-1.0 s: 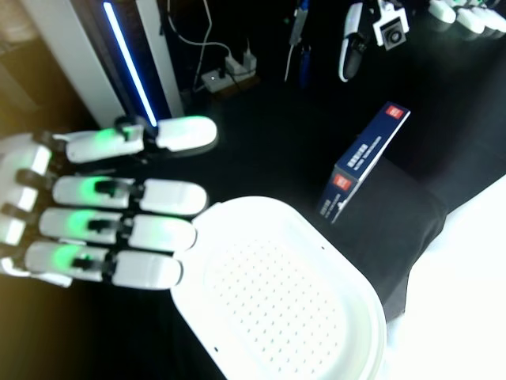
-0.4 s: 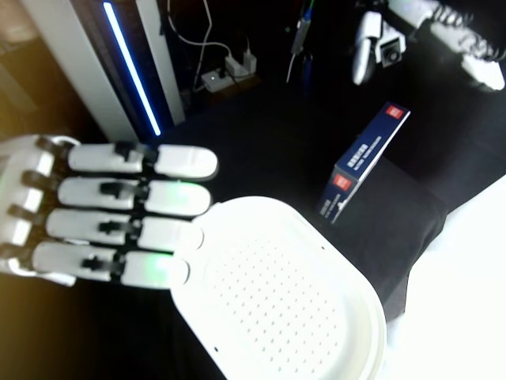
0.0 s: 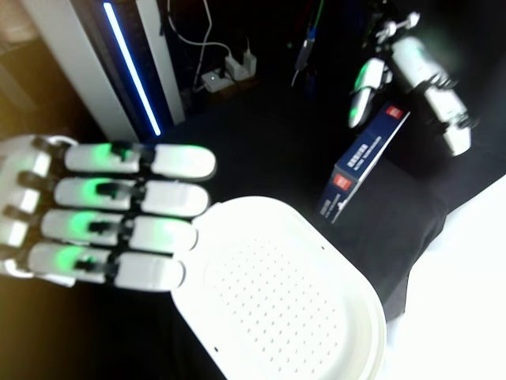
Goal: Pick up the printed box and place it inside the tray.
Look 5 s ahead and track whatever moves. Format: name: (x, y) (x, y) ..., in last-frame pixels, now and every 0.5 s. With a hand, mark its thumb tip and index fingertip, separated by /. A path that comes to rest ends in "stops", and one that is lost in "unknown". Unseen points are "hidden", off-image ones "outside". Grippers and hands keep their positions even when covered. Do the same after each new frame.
blue and white printed box: (364, 161) (361, 164) (354, 167) (345, 169) (350, 135) (355, 100) (309, 99) (291, 94) (282, 100) (285, 101) (289, 112)
left robot hand: (134, 194)/(215, 162) (140, 189)/(221, 158) (157, 164)/(233, 118) (178, 135)/(247, 70) (193, 131)/(260, 66) (209, 127)/(273, 62) (241, 111)/(304, 28) (261, 111)/(327, 52) (270, 117)/(304, 119) (270, 117)/(305, 119) (261, 127)/(294, 127)
right robot hand: (353, 125)/(459, 153) (338, 138)/(431, 171) (336, 141)/(403, 169) (338, 142)/(375, 161) (348, 114)/(380, 127) (358, 85)/(386, 92) (328, 83)/(335, 95) (315, 86)/(318, 100) (307, 89)/(310, 107) (299, 59)/(335, 101) (342, 71)/(445, 98)

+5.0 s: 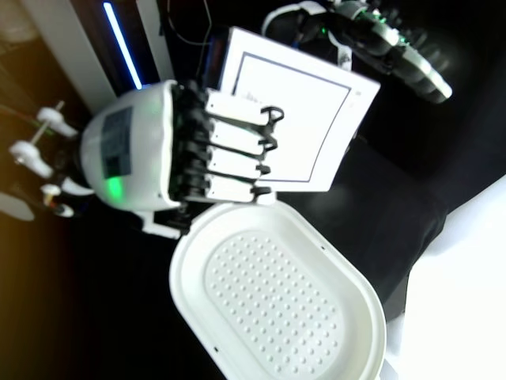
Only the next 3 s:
blue and white printed box: (289, 112) (296, 152) (289, 203) (273, 254) (262, 266) (247, 260) (244, 260)
left robot hand: (261, 127)/(294, 127) (267, 158)/(299, 165) (263, 202)/(295, 217) (256, 253)/(287, 274) (256, 246)/(342, 236) (244, 206)/(344, 182) (233, 160)/(325, 125)
right robot hand: (342, 71)/(445, 98) (397, 51)/(457, 74) (419, 43)/(463, 63) (409, 53)/(456, 70) (406, 57)/(450, 78) (406, 58)/(455, 75) (401, 59)/(451, 73)

